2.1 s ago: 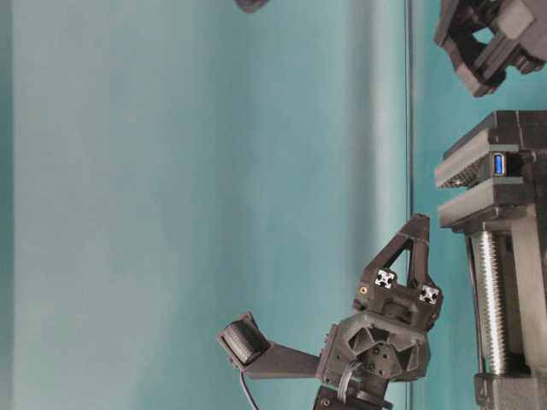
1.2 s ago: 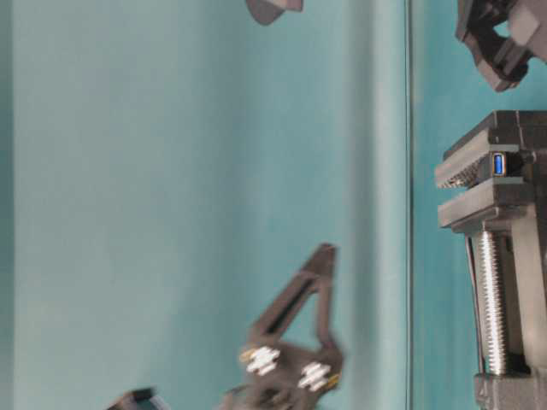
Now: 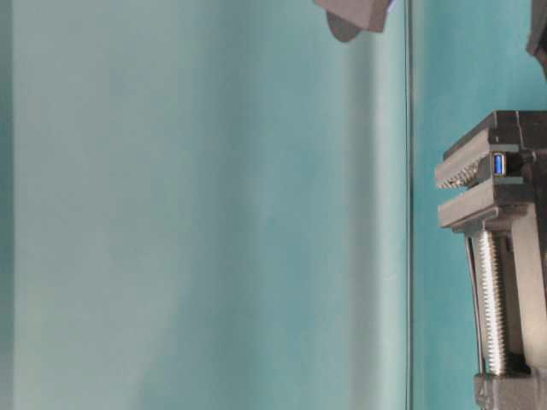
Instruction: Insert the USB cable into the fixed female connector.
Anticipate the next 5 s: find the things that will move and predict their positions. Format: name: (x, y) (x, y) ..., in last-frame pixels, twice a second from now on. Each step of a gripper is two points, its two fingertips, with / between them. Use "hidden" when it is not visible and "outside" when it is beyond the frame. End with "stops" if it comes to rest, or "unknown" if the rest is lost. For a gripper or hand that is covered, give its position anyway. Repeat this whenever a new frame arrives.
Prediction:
right gripper: (545, 96)/(530, 50) outside outside outside (521, 128)/(488, 75) (522, 67)/(499, 41) outside outside outside (523, 178)/(520, 164) (521, 177)/(518, 163)

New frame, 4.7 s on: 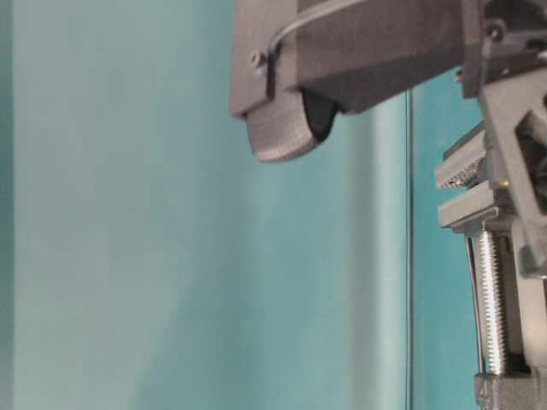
right gripper: (523, 178)/(520, 164) (520, 176)/(517, 162) (517, 175)/(513, 161) (513, 174)/(510, 160) (509, 174)/(507, 160) (506, 173)/(504, 159) stops

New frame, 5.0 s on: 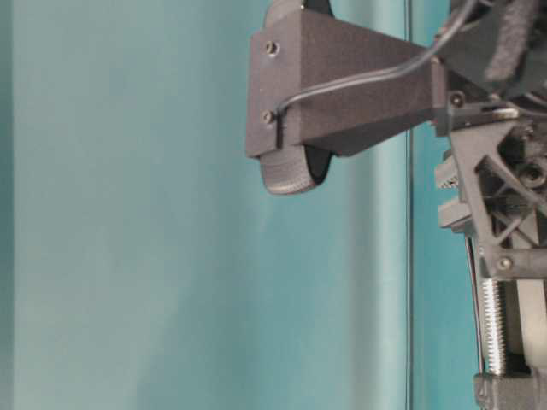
right gripper: (503, 172)/(501, 158) (506, 173)/(503, 159) (503, 174)/(501, 161) (502, 175)/(499, 162) (500, 176)/(498, 163) (499, 177)/(497, 163) (499, 177)/(497, 163) (499, 177)/(497, 163) (499, 179)/(496, 159) (505, 187)/(496, 148) (522, 189)/(508, 141)

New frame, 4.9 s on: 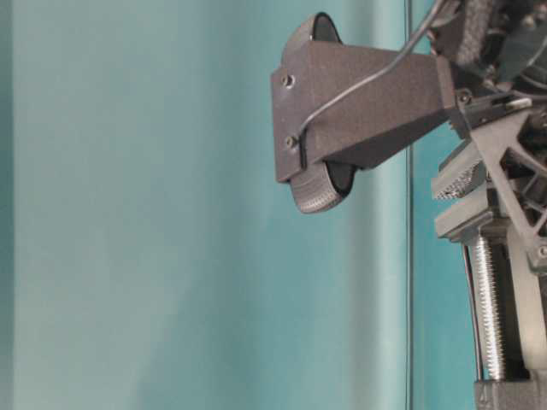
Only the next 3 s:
black USB cable: (501, 167) (501, 167) (505, 163) (508, 159) stops

